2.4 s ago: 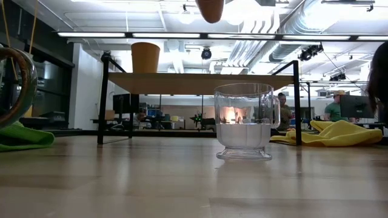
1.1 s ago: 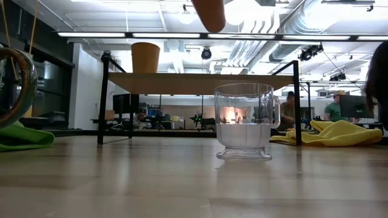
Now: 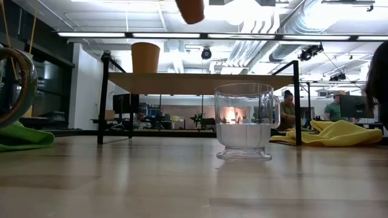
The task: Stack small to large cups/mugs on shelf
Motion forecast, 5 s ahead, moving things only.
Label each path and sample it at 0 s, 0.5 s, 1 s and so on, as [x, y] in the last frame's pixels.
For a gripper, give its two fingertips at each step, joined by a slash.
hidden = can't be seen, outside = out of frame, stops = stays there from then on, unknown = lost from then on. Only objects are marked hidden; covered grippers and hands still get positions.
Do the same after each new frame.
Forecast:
terracotta plastic cup: [189, 4] [150, 29] [158, 46] [168, 74] [160, 113] [155, 126] [153, 126] [154, 126] [154, 126] [155, 126] [165, 127]
clear footed mug: [245, 121] [245, 121] [245, 121] [254, 121] [269, 121] [275, 121] stops
robot's left gripper: outside [142, 3]/[142, 3] [138, 11]/[138, 11] [140, 12]/[140, 12] outside [140, 8]/outside [147, 65]/[155, 52] [150, 87]/[158, 85] [152, 92]/[162, 89] [155, 102]/[164, 97] [157, 102]/[166, 88]

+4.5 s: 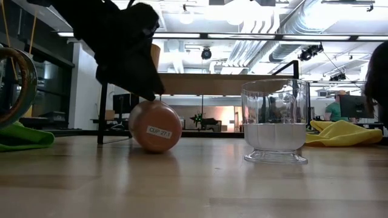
terracotta plastic cup: [155, 126] [165, 127] [149, 127] [125, 125] [89, 119] [98, 119] [108, 118] [125, 119] [135, 120] [138, 114] [149, 79]
robot's left gripper: [155, 102]/[164, 97] [157, 102]/[166, 88] [173, 89]/[180, 83] [156, 103]/[159, 96] [137, 108]/[139, 99] [133, 59]/[133, 41] [131, 35]/[131, 24] [142, 70]/[146, 70] [133, 88]/[137, 96] [130, 104]/[136, 111] [132, 103]/[132, 103]

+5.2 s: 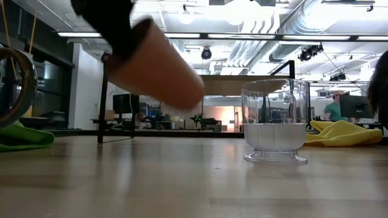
terracotta plastic cup: [154, 65] [162, 1] [153, 7] [130, 19] [121, 36] [128, 47] [126, 46] [129, 46] [131, 46] stops
robot's left gripper: [134, 66]/[134, 66] outside [141, 6]/[141, 6] [105, 18]/[105, 18] [107, 38]/[107, 38] [112, 42]/[113, 41] [114, 44]/[120, 41] [127, 34]/[133, 31] [138, 37]/[144, 33] stops

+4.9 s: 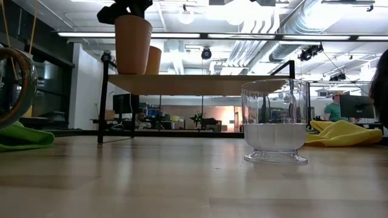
robot's left gripper: [137, 35]/[143, 31] [136, 32]/[142, 28] outside outside [142, 31]/[142, 31] [130, 44]/[130, 44] [135, 52]/[135, 52] [136, 57]/[136, 57] [136, 58]/[136, 58] [129, 3]/[129, 3] outside

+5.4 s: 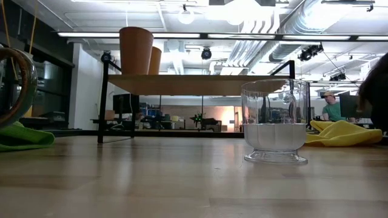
red mug: hidden hidden hidden hidden hidden hidden hidden hidden [276, 0] [221, 8] [201, 80]
robot's right gripper: outside outside outside outside outside outside outside outside outside outside [210, 82]/[210, 82]

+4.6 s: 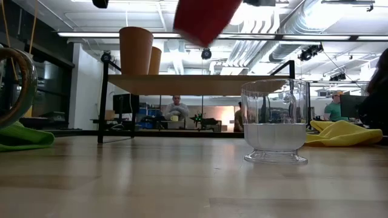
red mug: [207, 10] [199, 98] [196, 103] [189, 110] [184, 113] stops
robot's left gripper: outside outside outside outside outside outside outside outside outside [168, 61]/[189, 44] [160, 93]/[183, 86]
robot's right gripper: [218, 15]/[218, 15] [209, 89]/[209, 89] [208, 92]/[208, 92] [204, 100]/[204, 100] [190, 96]/[199, 99] [212, 46]/[217, 53] outside/[290, 18] outside outside outside outside

